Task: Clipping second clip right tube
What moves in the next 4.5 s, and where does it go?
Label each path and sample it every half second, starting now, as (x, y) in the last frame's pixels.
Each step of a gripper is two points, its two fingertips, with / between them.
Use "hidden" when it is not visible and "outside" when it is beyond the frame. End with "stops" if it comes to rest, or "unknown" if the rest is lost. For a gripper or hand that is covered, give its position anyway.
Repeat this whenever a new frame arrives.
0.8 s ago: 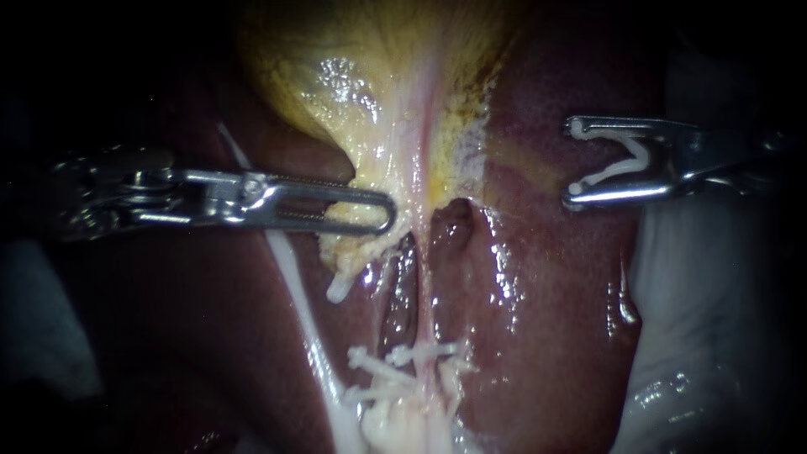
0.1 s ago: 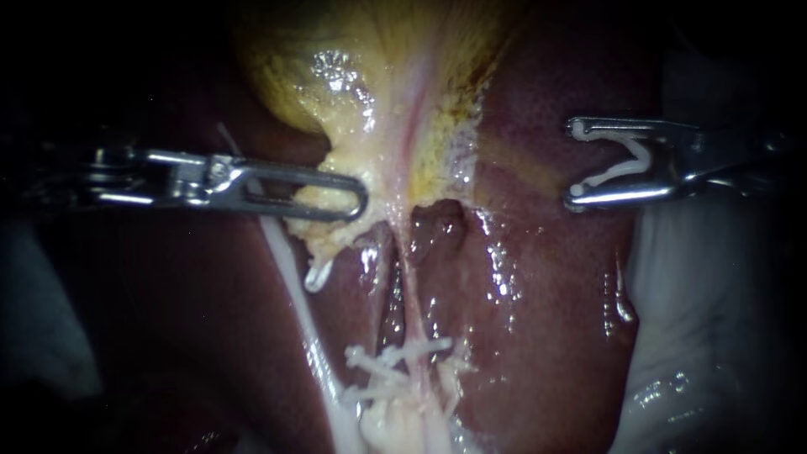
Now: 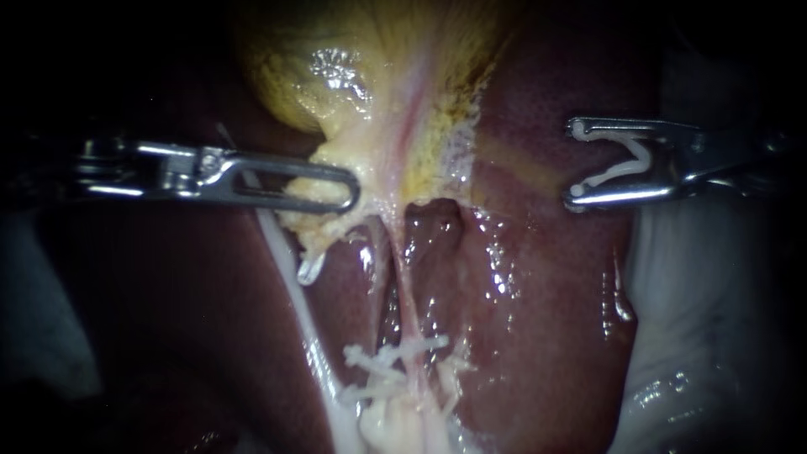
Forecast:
white surgical clip: (612, 158) (604, 167) (589, 184) (546, 230) (502, 279) (465, 293) (417, 306) (393, 327) (390, 329) (387, 330)
thin pink tube: (405, 281) (392, 275) (382, 270) (385, 271) (385, 272) (388, 274) (390, 276) (381, 279) stops
left gripper: (359, 188)/(356, 195) (346, 170)/(342, 178) (336, 155)/(332, 164) (340, 156)/(337, 165) (341, 158)/(338, 167) (345, 163)/(341, 171) stops
right gripper: (567, 126)/(565, 202) (559, 135)/(557, 213) (543, 151)/(542, 231) (499, 198)/(499, 276) (458, 252)/(458, 324) (424, 269)/(419, 335) (385, 280)/(375, 344) (354, 308)/(344, 371) (348, 322)/(342, 364) (343, 333)/(340, 359)

